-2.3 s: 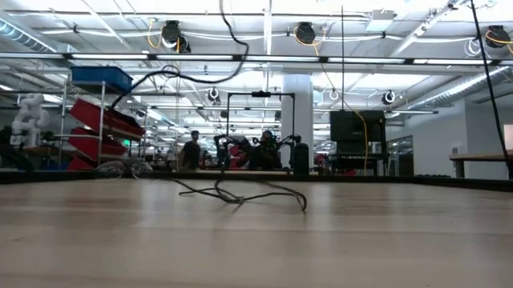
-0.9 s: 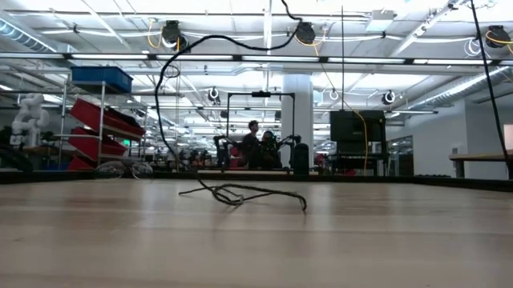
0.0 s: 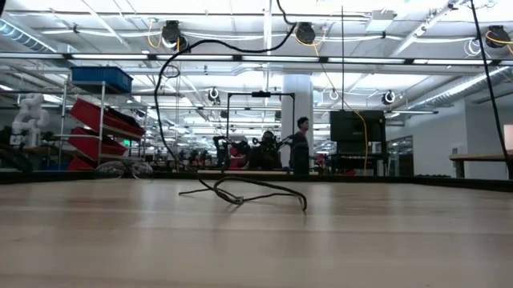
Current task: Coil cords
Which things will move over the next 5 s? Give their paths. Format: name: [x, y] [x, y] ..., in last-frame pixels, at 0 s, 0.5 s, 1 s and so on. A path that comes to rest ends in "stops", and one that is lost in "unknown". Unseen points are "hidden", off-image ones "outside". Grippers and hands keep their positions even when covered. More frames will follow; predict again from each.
black cord: [220, 130] [222, 137] [227, 148] [200, 156] [196, 152] [207, 157] [218, 161] [220, 170] [208, 185] [196, 200] [231, 187]

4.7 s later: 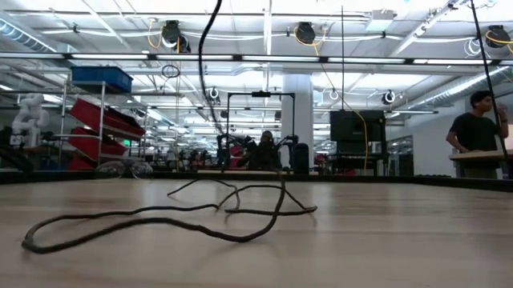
black cord: [191, 206] [249, 187] [269, 212] [271, 211] [273, 210] [271, 210] [270, 210] [270, 210] [272, 210] [272, 210] [267, 214]

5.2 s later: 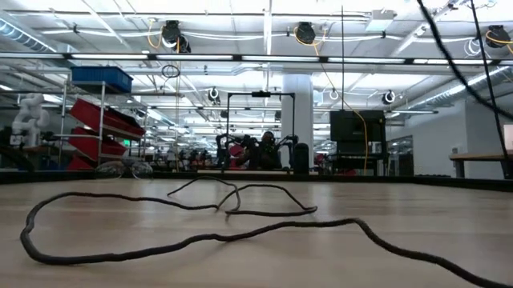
black cord: [265, 216] [263, 215] [229, 226] [212, 232] [212, 232] [212, 232] [213, 232] [213, 231] [236, 236] [176, 218] [220, 186]

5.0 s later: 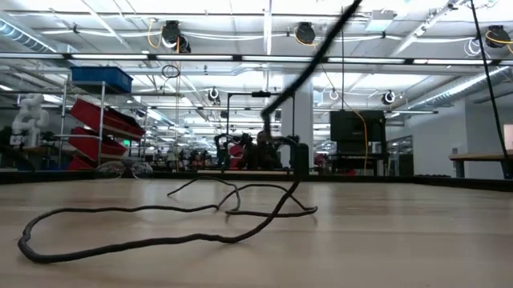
black cord: [220, 186] [269, 188] [269, 184] [212, 211] [200, 223] [200, 232] [219, 229] [257, 219] [272, 232] [250, 231] [228, 231]

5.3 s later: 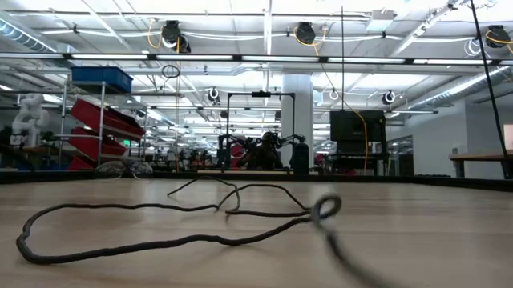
black cord: [215, 230] [199, 213] [183, 195] [167, 178] [167, 174] [168, 171] [172, 170] [183, 179] [187, 182] [184, 176] [191, 173]

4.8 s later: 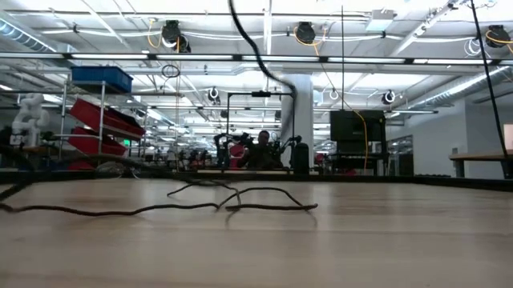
black cord: [183, 172] [203, 174] [213, 177] [210, 180] [218, 150] [248, 130] [291, 129] [307, 129] [305, 124] [322, 136] [317, 136]

